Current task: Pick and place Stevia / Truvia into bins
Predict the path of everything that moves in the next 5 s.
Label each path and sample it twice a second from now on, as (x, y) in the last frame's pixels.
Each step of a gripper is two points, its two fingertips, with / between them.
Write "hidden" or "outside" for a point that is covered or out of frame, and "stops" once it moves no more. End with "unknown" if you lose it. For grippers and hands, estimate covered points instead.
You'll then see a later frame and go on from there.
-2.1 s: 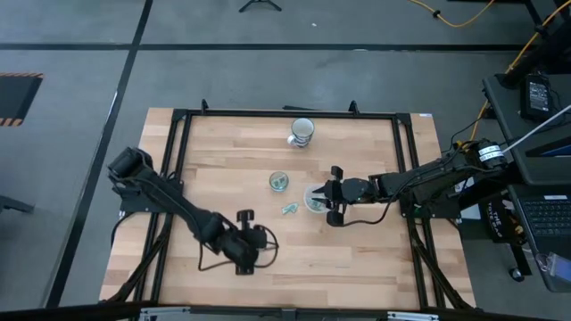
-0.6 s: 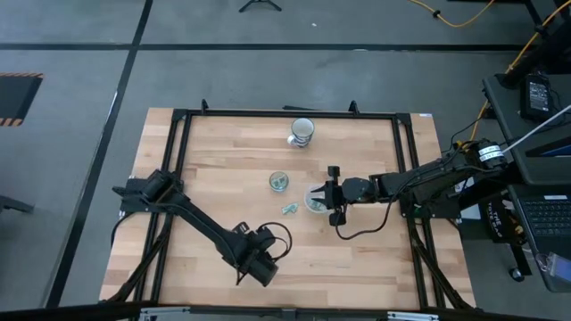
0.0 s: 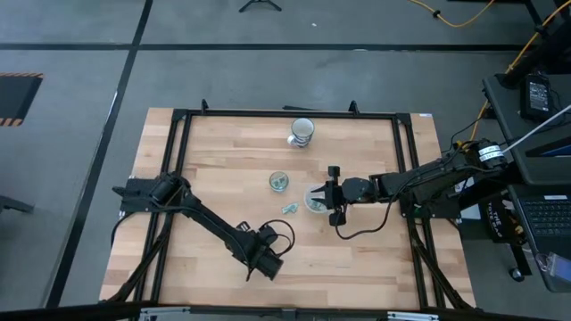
green sweetener packet: hidden hidden hidden hidden hidden hidden hidden (267, 193) (273, 185) (279, 177) (285, 177)
robot's left gripper: (257, 242)/(263, 250) (258, 245)/(261, 251) (257, 251)/(257, 251) (256, 253)/(256, 253) (252, 240)/(252, 240) (250, 220)/(250, 221) (261, 212)/(261, 212) (269, 198)/(269, 199) (274, 185)/(274, 185) (281, 178)/(281, 178) (288, 177)/(288, 177)

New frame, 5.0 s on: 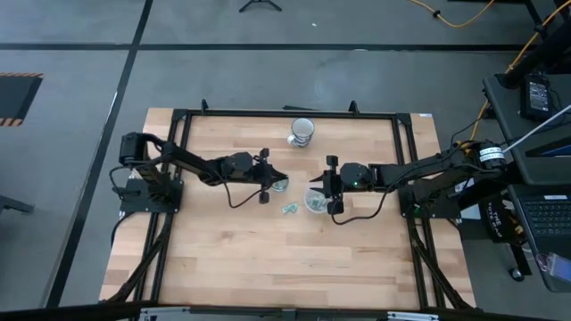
robot's left gripper: (288, 177)/(288, 177) (286, 181)/(286, 181) (285, 184)/(285, 184) (286, 182)/(286, 182) (282, 182)/(282, 182) (282, 181)/(283, 184) (284, 177)/(284, 183) (276, 172)/(276, 178) (257, 188)/(257, 188) (259, 202)/(259, 202) (258, 204)/(258, 204)
robot's right gripper: (310, 189)/(310, 182) (310, 189)/(310, 182) (310, 189)/(310, 182) (310, 188)/(310, 182) (310, 189)/(310, 182) (310, 189)/(310, 182) (310, 189)/(310, 182) (310, 189)/(310, 182) (311, 188)/(311, 182) (312, 196)/(311, 190) (308, 212)/(308, 212)

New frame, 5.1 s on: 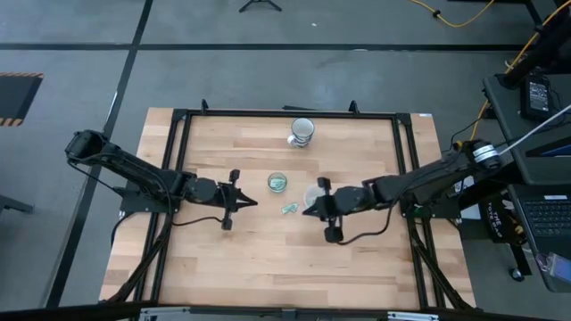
robot's right gripper: (304, 214)/(304, 214) (295, 216)/(294, 215) (292, 211)/(291, 204) (294, 212)/(293, 201) (294, 212)/(293, 201) (296, 213)/(296, 202) (296, 212)/(296, 207) (297, 213)/(296, 210) (289, 219)/(289, 208) stops

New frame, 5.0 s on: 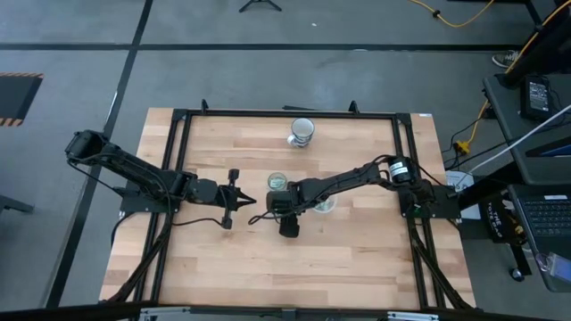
green sweetener packet: hidden hidden hidden hidden hidden hidden (307, 199) (321, 193) (330, 189) hidden hidden
robot's right gripper: (285, 220)/(287, 209) (288, 214)/(288, 209) (290, 213)/(290, 213) (290, 208)/(290, 208) (284, 212)/(284, 212) (289, 213)/(289, 213) (310, 204)/(310, 204) (329, 195)/(329, 195) (332, 194)/(332, 194) (328, 200)/(328, 200) (323, 202)/(323, 202)

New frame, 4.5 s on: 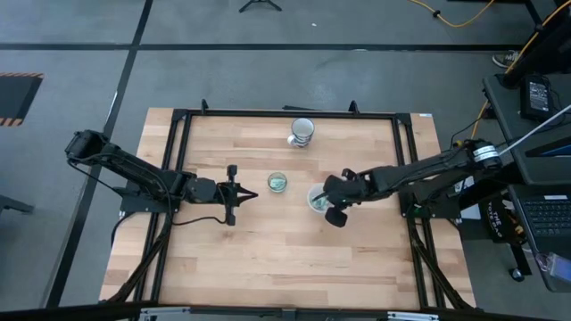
robot's left gripper: (258, 195)/(258, 195) (258, 194)/(258, 194) (258, 194)/(258, 194) (258, 189)/(258, 189) (257, 189)/(257, 189) (260, 194)/(260, 194) (254, 182)/(254, 182) (241, 175)/(241, 175) (232, 171)/(232, 171) (229, 168)/(229, 168) (226, 162)/(226, 162)
robot's right gripper: (328, 200)/(328, 200) (323, 202)/(323, 202) (322, 202)/(322, 202) (323, 204)/(324, 200) (326, 194)/(326, 191) (328, 186)/(328, 185) (324, 186)/(324, 186) (323, 180)/(323, 180) stops

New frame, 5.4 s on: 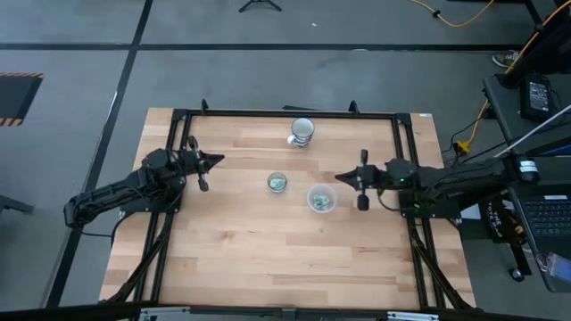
robot's right gripper: (335, 177)/(335, 177) (351, 176)/(351, 175) (354, 179)/(354, 179) (354, 178)/(354, 178) (354, 178)/(354, 178) (355, 181)/(355, 181) (360, 193)/(360, 193) stops

